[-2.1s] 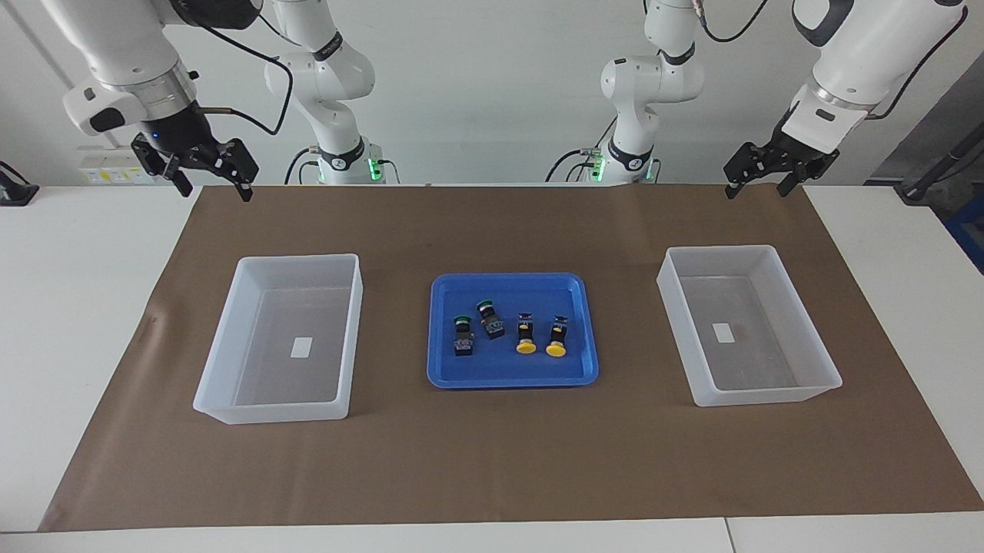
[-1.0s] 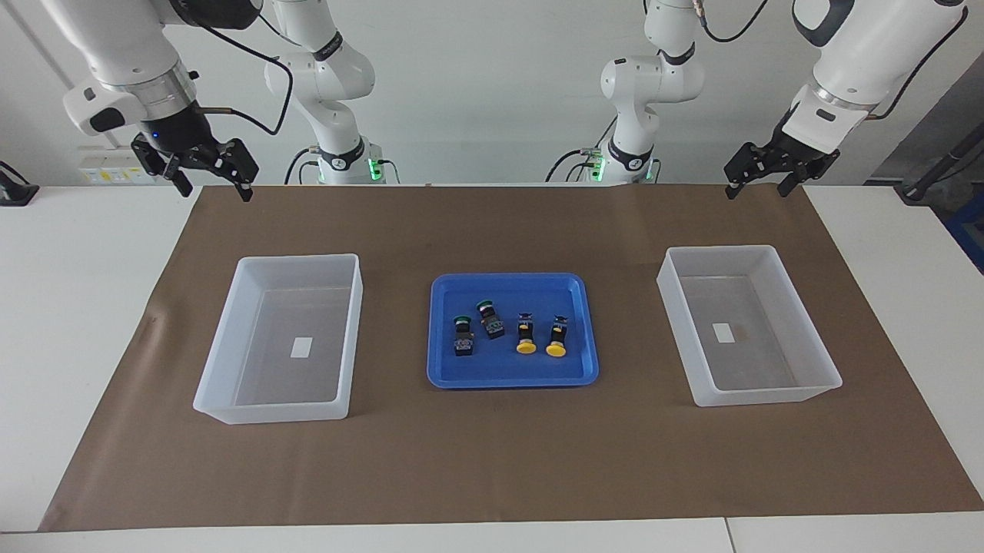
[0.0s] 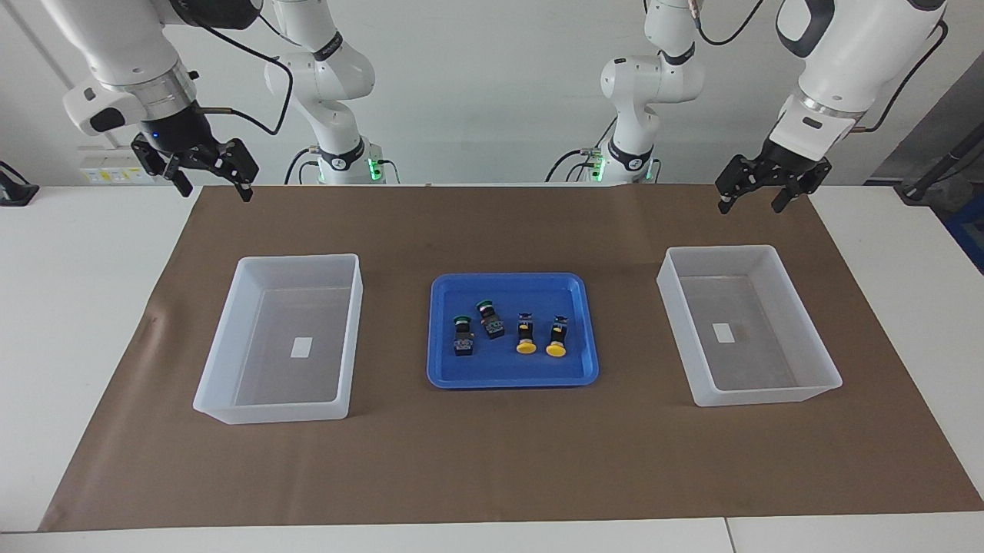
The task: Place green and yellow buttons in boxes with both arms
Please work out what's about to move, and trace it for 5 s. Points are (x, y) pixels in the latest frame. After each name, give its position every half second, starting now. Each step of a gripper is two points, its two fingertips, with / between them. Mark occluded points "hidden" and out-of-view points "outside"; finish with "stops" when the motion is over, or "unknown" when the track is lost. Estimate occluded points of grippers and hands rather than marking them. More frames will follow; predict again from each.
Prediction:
yellow push button: (557, 336) (557, 336) (557, 336) (557, 336) (557, 336) (557, 336) (557, 336) (570, 334) (624, 329) (710, 339) (778, 351)
robot's left gripper: (726, 210)/(776, 208) (661, 236)/(710, 240) (588, 278)/(633, 283) (576, 294)/(620, 299) (557, 320)/(599, 323) (545, 328)/(584, 329) (546, 330)/(565, 330) (552, 330)/(567, 330) (613, 317)/(628, 316) (710, 329)/(726, 327) (771, 334)/(788, 334)
robot's right gripper: (189, 192)/(246, 197) (189, 192)/(246, 197) (189, 192)/(246, 197) (189, 192)/(246, 197) (189, 192)/(246, 197) (189, 192)/(246, 197) (189, 192)/(246, 197) (201, 198)/(258, 201) (309, 268)/(363, 265) (407, 322)/(455, 315) (451, 348)/(495, 339)

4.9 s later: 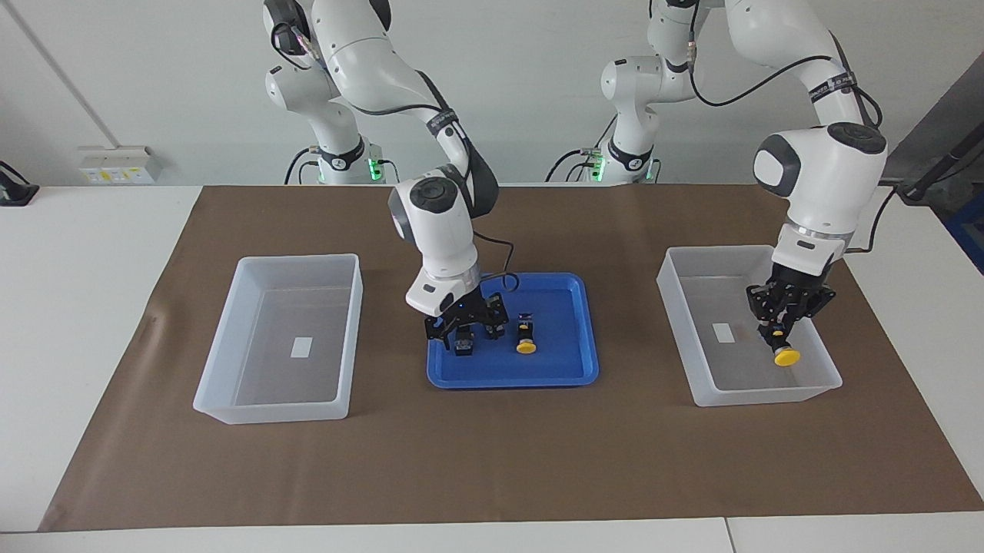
yellow push button: (781, 347) (764, 367) (750, 374) stops
yellow push button: (526, 333) (526, 333) (526, 333) (526, 333) (526, 333) (526, 333) (526, 333) (526, 333) (526, 333) (534, 332) (577, 328)
green push button: (463, 335) (463, 335) (463, 335) (450, 332) (376, 324) (287, 339) (282, 346) stops
robot's left gripper: (767, 334)/(784, 333) (754, 354)/(770, 353) (740, 372)/(756, 371) (732, 372)/(777, 371) (730, 335)/(780, 336) (656, 322)/(705, 326) (576, 320)/(622, 322) (516, 325)/(559, 325) (506, 330)/(547, 329) (518, 335)/(540, 334) (564, 327)/(579, 326)
robot's right gripper: (448, 347)/(492, 337) (444, 351)/(487, 342) (454, 350)/(475, 345) (454, 348)/(473, 345) (363, 333)/(385, 332) (273, 351)/(295, 348) (273, 358)/(293, 355) (267, 359)/(296, 356) (260, 353)/(308, 346) (298, 324)/(348, 317) (375, 313)/(422, 302)

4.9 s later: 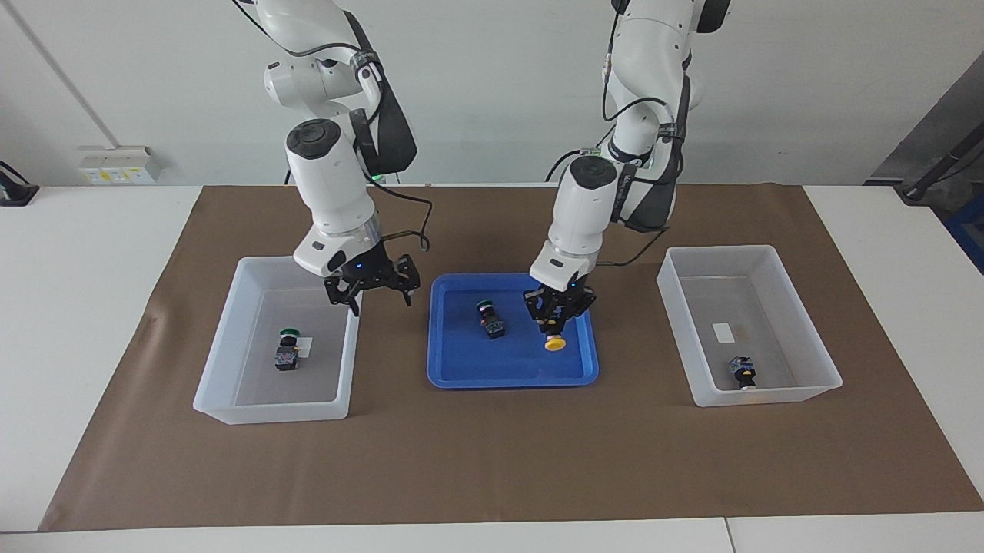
yellow push button: (553, 330) (693, 317) (766, 324) (775, 344) (779, 365) (778, 373) stops
green push button: (490, 320) (490, 320) (490, 320) (485, 321) (479, 322) (373, 319) (295, 326) (302, 326) (306, 326) stops
robot's left gripper: (545, 331)/(560, 329) (681, 313)/(697, 310) (756, 321)/(772, 319) (774, 336)/(790, 335) (769, 364)/(785, 362) (768, 375)/(785, 373) (759, 375)/(804, 371) (752, 343)/(799, 340) (734, 275)/(784, 275) (718, 239)/(769, 239) (740, 232)/(795, 232)
robot's right gripper: (360, 313)/(407, 304) (443, 322)/(486, 307) (477, 328)/(515, 315) (480, 331)/(508, 321) (475, 333)/(493, 328) (352, 327)/(374, 325) (283, 332)/(304, 330) (295, 333)/(314, 332) (297, 332)/(318, 331) (274, 323)/(320, 320) (247, 285)/(297, 287)

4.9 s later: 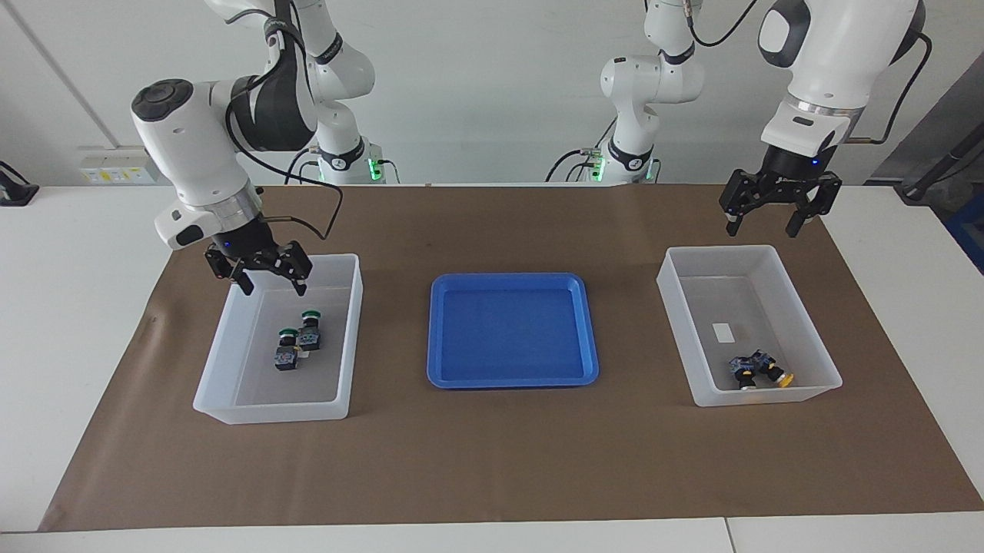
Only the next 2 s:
robot's left gripper: (736, 232)/(792, 233) (748, 242)/(804, 244) (732, 216)/(785, 219) (731, 215)/(783, 217) (737, 204)/(790, 207)
robot's right gripper: (252, 292)/(301, 292) (212, 234)/(265, 238) (190, 202)/(247, 203) stops

